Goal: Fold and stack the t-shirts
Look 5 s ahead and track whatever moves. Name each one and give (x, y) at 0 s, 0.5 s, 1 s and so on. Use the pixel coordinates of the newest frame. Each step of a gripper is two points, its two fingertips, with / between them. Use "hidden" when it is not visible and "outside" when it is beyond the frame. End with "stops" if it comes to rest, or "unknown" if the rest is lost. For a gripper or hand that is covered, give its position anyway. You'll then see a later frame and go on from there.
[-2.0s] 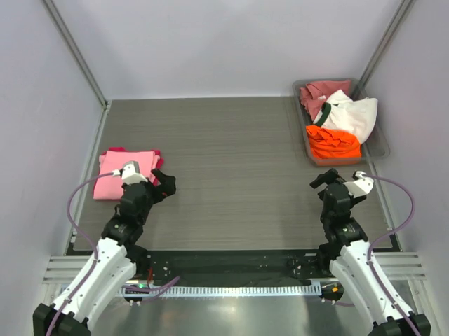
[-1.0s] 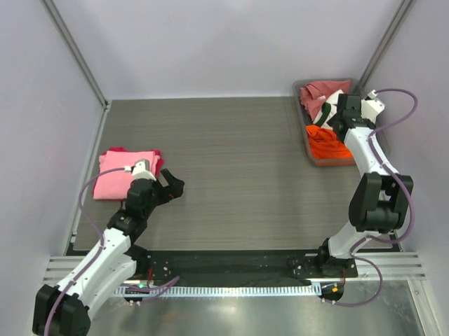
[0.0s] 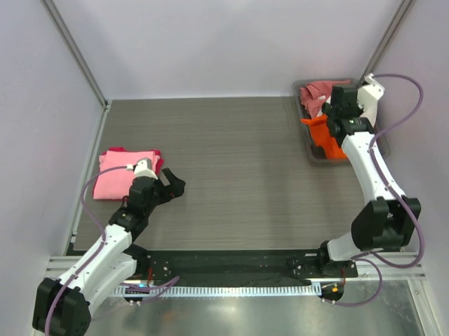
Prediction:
orange t-shirt: (331, 137) (251, 137) (225, 184) (225, 186) (225, 186) (223, 186) (278, 153) (241, 171) (217, 159) (249, 166) (307, 177)
robot's left gripper: (164, 189)/(183, 182) (163, 186)/(182, 180) (166, 187)/(185, 181) (183, 189)/(202, 186) (188, 188)/(205, 186) (186, 183)/(203, 182) (185, 182)/(202, 181) (184, 182)/(201, 182) (185, 184)/(202, 183) stops
robot's right gripper: (340, 114)/(340, 114) (264, 78)/(264, 78) (255, 163)/(269, 165) (248, 180)/(258, 180) (239, 185)/(247, 186) (236, 179)/(236, 179) (288, 119)/(288, 119) (226, 131)/(226, 131) (227, 140)/(228, 140) (260, 137)/(260, 137) (303, 126)/(303, 126)

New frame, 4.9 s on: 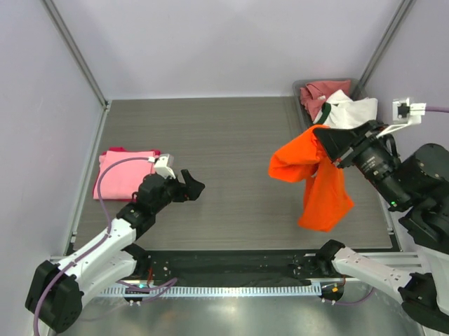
orange t-shirt: (316, 176) (244, 183) (240, 182) (239, 181) (239, 181) (230, 193) (230, 199) (231, 200) stops
robot's left gripper: (187, 185)/(204, 184) (183, 184)/(201, 183) (183, 186)/(202, 185) (184, 186)/(203, 185) (184, 185)/(203, 184) (182, 181)/(201, 180) (183, 185)/(202, 184) (173, 186)/(194, 181) (155, 188)/(173, 176) (155, 188)/(172, 175) (159, 189)/(177, 178)
robot's right gripper: (311, 127)/(312, 127) (208, 157)/(227, 154) (243, 192)/(253, 190) (232, 219)/(244, 213) (233, 211)/(233, 211) (252, 169)/(253, 169) (267, 187)/(279, 186) (212, 225)/(224, 218) (181, 230)/(193, 223) (183, 235)/(194, 228) (208, 235)/(208, 235)

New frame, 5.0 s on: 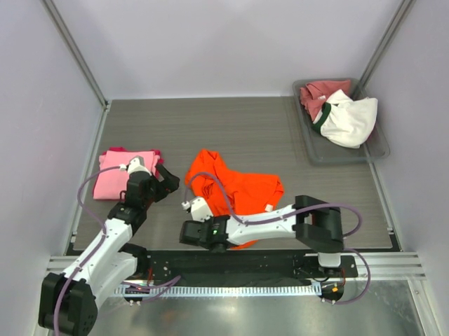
orange t-shirt: (234, 199) (237, 192) (238, 194) (235, 200) (234, 204) (236, 201) (245, 172) (270, 179) (273, 199) (272, 205) (272, 206)
robot's left gripper: (160, 189)/(178, 178) (166, 188)/(184, 179) (173, 185)/(190, 178) (173, 184)/(190, 177) (170, 185)/(188, 178) (170, 185)/(188, 178) (176, 184)/(193, 180) (191, 179)/(209, 179) (205, 194)/(223, 197) (216, 205)/(226, 206) (224, 208)/(229, 208)
robot's right gripper: (211, 234)/(211, 234) (264, 188)/(265, 188) (250, 200)/(250, 200) (206, 239)/(207, 239) (195, 248)/(195, 247) (212, 223)/(212, 223) (249, 143)/(249, 143) (306, 120)/(307, 120) (302, 152)/(302, 152) (311, 167)/(312, 167) (308, 169)/(309, 169)

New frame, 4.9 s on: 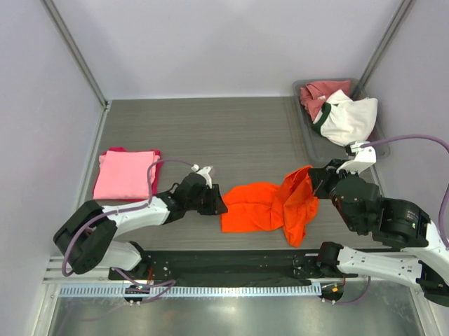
orange t-shirt: (272, 206) (272, 206) (253, 194) (243, 179) (246, 169) (245, 177) (244, 189) stops
robot's left gripper: (221, 209)/(227, 209) (229, 206)/(230, 206) (211, 173)/(211, 173) (163, 149)/(163, 149) (158, 146)/(158, 146) (179, 185)/(179, 185) (196, 218)/(196, 218) (199, 220)/(218, 223) (182, 209)/(196, 209) (191, 217)/(200, 217) (190, 219)/(198, 219)
robot's right gripper: (309, 169)/(309, 169) (308, 170)/(308, 170) (303, 177)/(303, 177) (300, 153)/(301, 153) (314, 121)/(315, 121) (316, 150)/(316, 150) (315, 166)/(315, 166) (315, 165)/(316, 166) (314, 166)/(315, 166) stops

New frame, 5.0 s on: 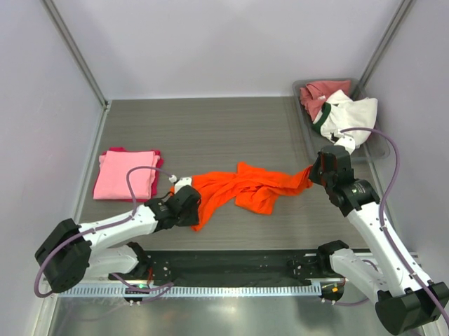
orange t-shirt: (244, 190) (242, 190) (240, 190) (236, 172) (236, 141) (237, 160) (243, 185) (235, 90) (228, 111) (234, 143) (234, 148)
robot's left gripper: (191, 219)/(198, 219) (197, 222)/(197, 222) (189, 205)/(189, 205) (172, 163)/(173, 163) (142, 116)/(142, 116) (89, 129)/(89, 129) (158, 118)/(159, 118) (128, 44)/(128, 44) (153, 144)/(153, 144) (160, 171)/(161, 171) (157, 181)/(157, 181)
robot's right gripper: (313, 169)/(313, 169) (313, 169)/(313, 169) (305, 170)/(305, 170) (292, 135)/(292, 135) (312, 85)/(312, 85) (403, 107)/(403, 107) (310, 84)/(311, 84) (335, 30)/(335, 31) (301, 122)/(301, 122) (311, 149)/(311, 149) (313, 164)/(313, 165)

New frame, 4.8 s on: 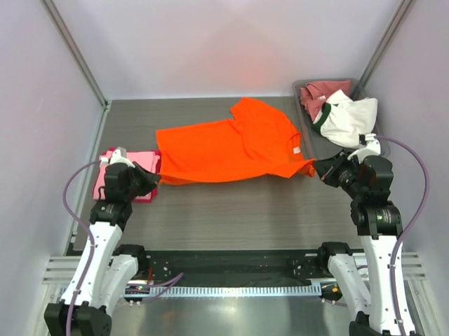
robot's left gripper: (159, 176)/(159, 176) (153, 187)/(153, 187) (153, 189)/(154, 189) (156, 188)/(156, 188) (155, 180)/(156, 180) (157, 181)/(157, 180) (157, 180)/(158, 180) (146, 178)/(163, 165) (145, 184)/(162, 169) (150, 193)/(166, 178) (153, 167)/(169, 153)
robot's right gripper: (315, 162)/(315, 162) (306, 170)/(306, 170) (299, 161)/(299, 161) (298, 145)/(298, 145) (294, 139)/(295, 140) (290, 139)/(290, 139) (285, 132)/(285, 132) (274, 135)/(291, 135) (288, 148)/(311, 158) (296, 168)/(314, 180) (290, 172)/(308, 183)

